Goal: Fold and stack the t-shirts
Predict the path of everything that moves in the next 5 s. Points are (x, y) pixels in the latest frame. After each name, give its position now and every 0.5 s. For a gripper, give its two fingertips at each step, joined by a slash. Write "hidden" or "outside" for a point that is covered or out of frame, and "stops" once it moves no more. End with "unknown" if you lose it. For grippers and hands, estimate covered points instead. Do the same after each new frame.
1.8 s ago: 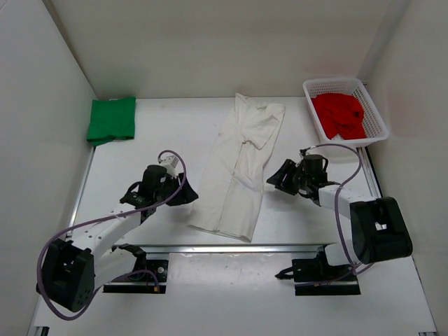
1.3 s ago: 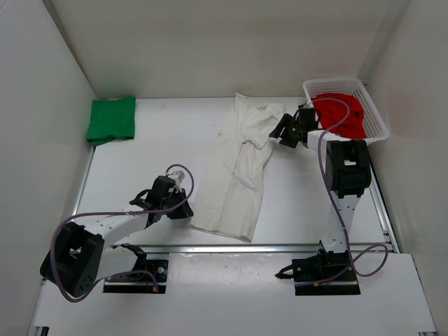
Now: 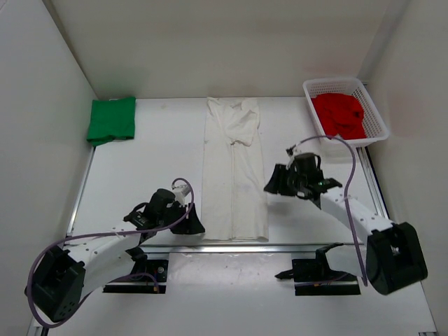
white t-shirt: (234, 171) (234, 171) (234, 171) (234, 168) (234, 151) (234, 145) stops
robot's left gripper: (193, 228)/(204, 229) (199, 234)/(207, 235) (202, 237)/(204, 237) (202, 217)/(203, 217) (206, 171)/(207, 171) (205, 152)/(206, 152) (202, 146)/(207, 144) (217, 153)/(221, 152) (215, 179)/(218, 177) (212, 179)/(215, 177) (206, 186)/(209, 184)
robot's right gripper: (266, 189)/(273, 191) (266, 232)/(272, 233) (266, 238)/(267, 238) (265, 221)/(265, 221) (269, 168)/(269, 168) (264, 146)/(264, 146) (263, 143)/(265, 143) (249, 138)/(249, 138) (232, 157)/(232, 157) (247, 143)/(247, 143) (264, 182)/(264, 182)

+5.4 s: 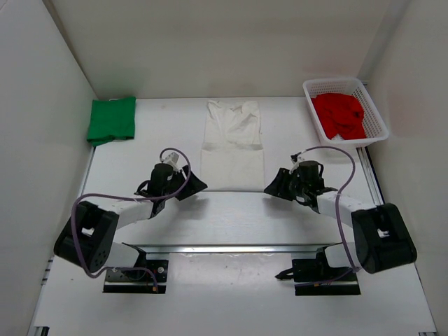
white t-shirt: (232, 147) (232, 147) (233, 149) (226, 179) (228, 164) (227, 153) (226, 149) (226, 149) (233, 140) (151, 105) (122, 117)
robot's left gripper: (195, 190)/(206, 184) (201, 185)/(207, 182) (205, 187)/(205, 187) (197, 227)/(197, 227) (195, 169)/(195, 169) (192, 135)/(193, 134) (175, 141)/(190, 130) (196, 159)/(206, 152) (213, 141)/(213, 141) (146, 84)/(147, 83) (110, 149)/(114, 130)
robot's right gripper: (266, 192)/(271, 193) (260, 188)/(265, 190) (262, 189)/(262, 189) (257, 231)/(257, 231) (266, 164)/(266, 164) (253, 122)/(254, 122) (253, 121)/(259, 123) (253, 143)/(258, 145) (250, 171)/(255, 172) (254, 185)/(258, 187) (250, 188)/(258, 189)

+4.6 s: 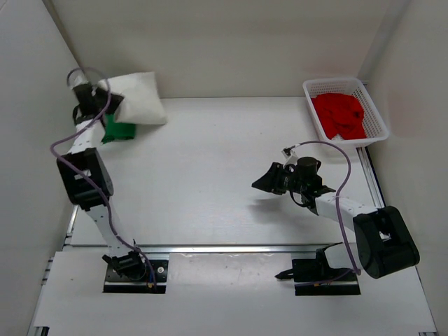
white t-shirt: (134, 99) (120, 121) (116, 126) stops
red t-shirt: (339, 116) (339, 116) (339, 116) (339, 116) (339, 116) (339, 116) (340, 104) (292, 105) (245, 165) (218, 213) (218, 213)
robot's left gripper: (122, 98)/(124, 96) (110, 145)/(115, 125) (191, 147)/(206, 138) (227, 196)/(243, 198) (226, 209)/(241, 211) (225, 205)/(239, 206) (222, 199)/(236, 198) (196, 175)/(207, 170) (169, 161)/(180, 154) (206, 187)/(225, 191) (197, 184)/(218, 188)
robot's right gripper: (254, 185)/(258, 187) (250, 188)/(259, 190) (260, 141)/(260, 141) (332, 108)/(337, 110) (326, 117)/(339, 121) (331, 120)/(331, 120) (344, 76)/(344, 76) (295, 37)/(295, 37) (271, 82)/(271, 82) (253, 169)/(253, 169) (267, 206)/(276, 207)

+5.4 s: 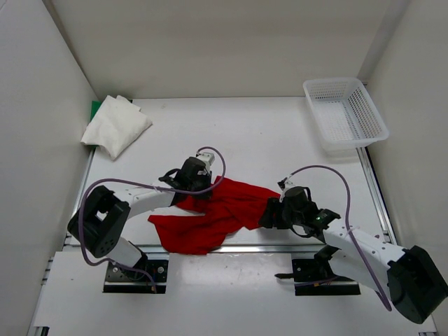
red t-shirt: (218, 213) (212, 204) (218, 173) (240, 132) (235, 144) (226, 163) (221, 165) (216, 167) stops
robot's left gripper: (211, 192)/(211, 192) (220, 165)/(220, 165) (217, 123)/(217, 123) (174, 106)/(174, 106) (175, 134)/(175, 134) (188, 123)/(188, 123) (164, 148)/(169, 145) (166, 151)/(179, 146) (187, 112)/(203, 107) (179, 130)/(194, 124) (189, 131)/(191, 131)
robot's right gripper: (260, 224)/(268, 224) (264, 194)/(264, 194) (258, 160)/(258, 160) (302, 71)/(302, 71) (267, 52)/(267, 52) (273, 57)/(273, 57) (269, 119)/(270, 119) (283, 157)/(292, 161) (282, 159)/(290, 162) (282, 157)/(290, 161) (281, 156)/(287, 159)

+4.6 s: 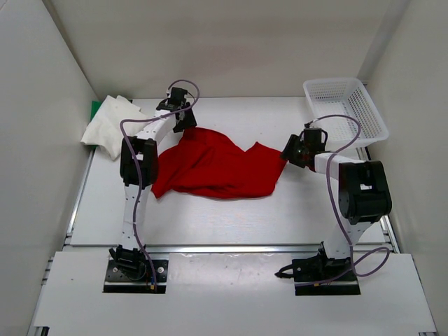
red t-shirt: (216, 167) (216, 167) (215, 141) (225, 64) (233, 153) (234, 172) (233, 169) (230, 158) stops
robot's left gripper: (182, 130)/(193, 126) (190, 131)/(190, 131) (190, 88)/(190, 88) (134, 64)/(139, 60) (145, 168)/(157, 158) (163, 179)/(166, 177) (175, 157)/(177, 155) (178, 128)/(181, 126) (177, 148)/(179, 147) (133, 196)/(139, 187) (139, 195)/(143, 187)
robot's right gripper: (281, 158)/(289, 161) (282, 158)/(283, 158) (280, 92)/(280, 92) (293, 76)/(293, 76) (286, 188)/(292, 190) (280, 198)/(280, 198) (273, 194)/(273, 194) (270, 181)/(271, 181) (269, 196)/(269, 196) (263, 209)/(263, 209) (262, 212)/(262, 212)

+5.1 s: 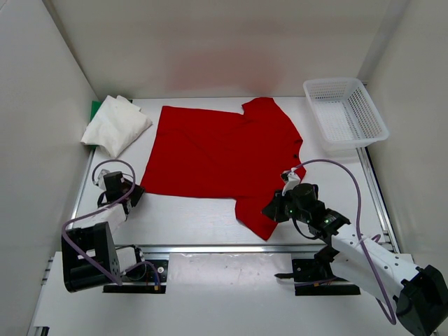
red t-shirt: (230, 158) (230, 158) (231, 158) (231, 158) (231, 155) (230, 151) (230, 144) (230, 140) stops
robot's left gripper: (139, 193)/(143, 187) (142, 184)/(142, 184) (152, 171)/(152, 171) (156, 171)/(156, 171) (156, 171)/(156, 171) (149, 171)/(149, 171) (148, 160)/(148, 160) (150, 144)/(150, 144) (152, 150)/(157, 142) (149, 173)/(154, 165) (153, 164)/(156, 160)
robot's right gripper: (262, 212)/(262, 212) (264, 220)/(269, 220) (269, 238)/(277, 238) (265, 239)/(270, 240) (269, 233)/(269, 233) (281, 181)/(281, 181) (286, 145)/(286, 145) (285, 128)/(285, 128) (286, 129)/(286, 129) (287, 139)/(287, 139) (292, 182)/(299, 186)

